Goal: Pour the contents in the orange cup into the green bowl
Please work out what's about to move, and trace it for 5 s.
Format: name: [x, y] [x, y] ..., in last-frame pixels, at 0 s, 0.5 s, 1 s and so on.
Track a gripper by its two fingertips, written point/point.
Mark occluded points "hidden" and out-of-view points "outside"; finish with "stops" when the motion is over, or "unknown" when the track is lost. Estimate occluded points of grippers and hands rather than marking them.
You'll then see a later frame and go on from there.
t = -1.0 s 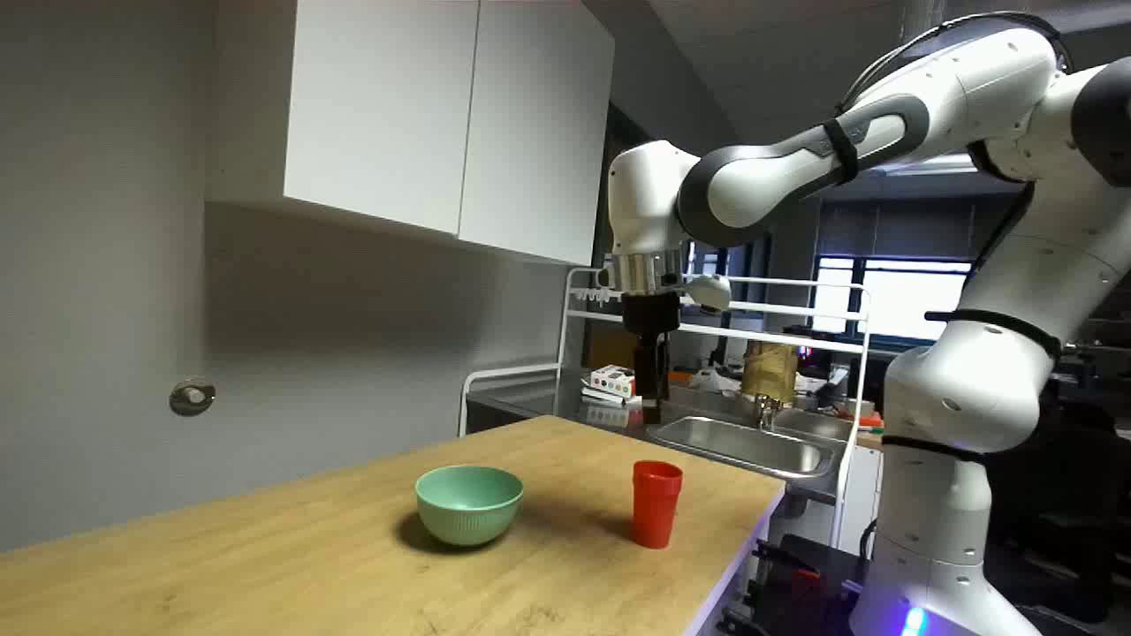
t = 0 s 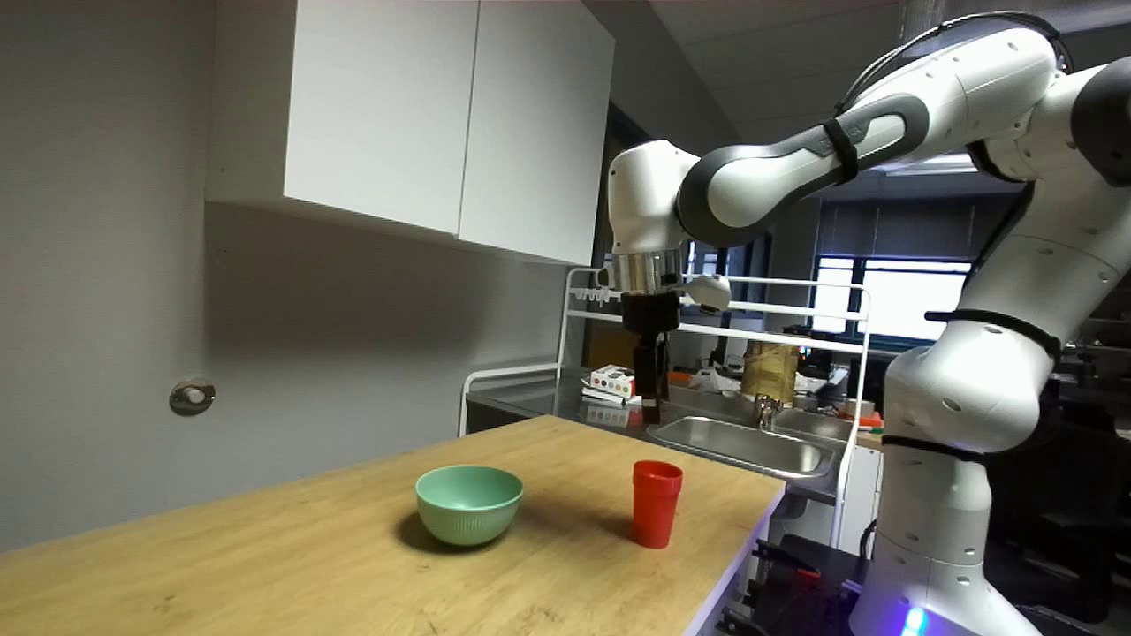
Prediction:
orange plastic cup: [656, 504] [656, 504] [656, 504] [656, 504] [656, 504] [658, 503] [663, 502] [664, 500] [638, 479] [597, 439] [548, 424]
gripper: [659, 395]/[651, 418] [667, 403]/[659, 426] [685, 425]/[671, 445] [693, 445]/[674, 454] [688, 455]/[666, 458] [690, 467]/[668, 471] [683, 479]/[674, 481] [678, 481]/[676, 481] [657, 464]/[654, 465] [618, 414]/[615, 415] [563, 399]/[560, 401]

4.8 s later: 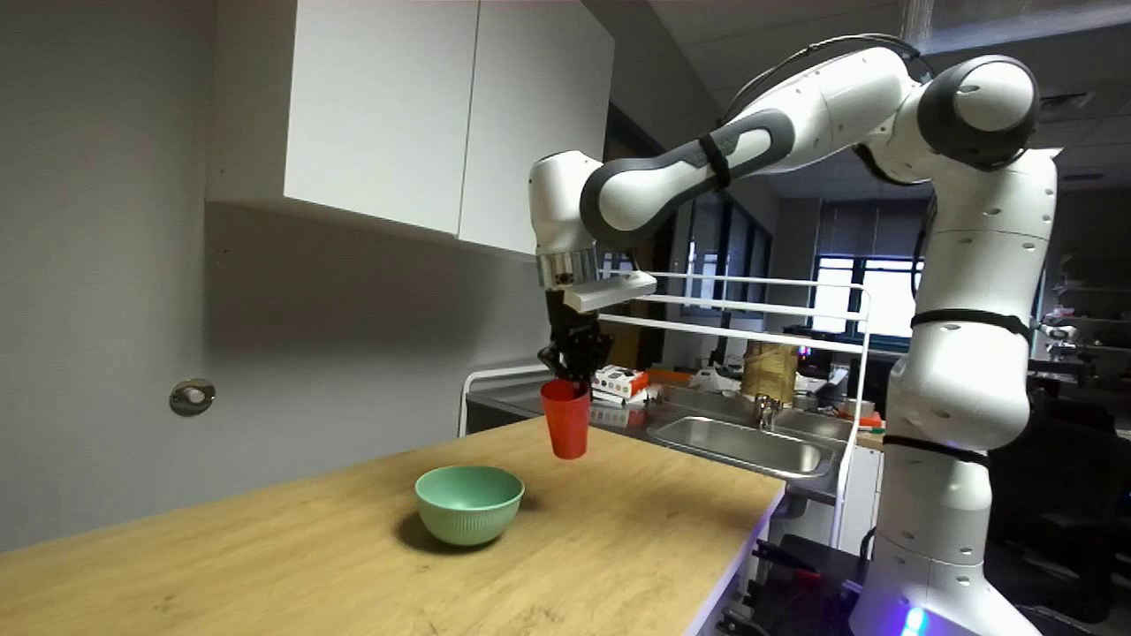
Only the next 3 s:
orange plastic cup: [565, 419] [522, 432] hidden hidden hidden [504, 352] [499, 341]
gripper: [585, 397]/[582, 398] [539, 407]/[536, 409] [543, 398]/[540, 401] [541, 384]/[539, 388] [513, 355]/[512, 358] [503, 334]/[502, 337] [499, 317]/[498, 321]

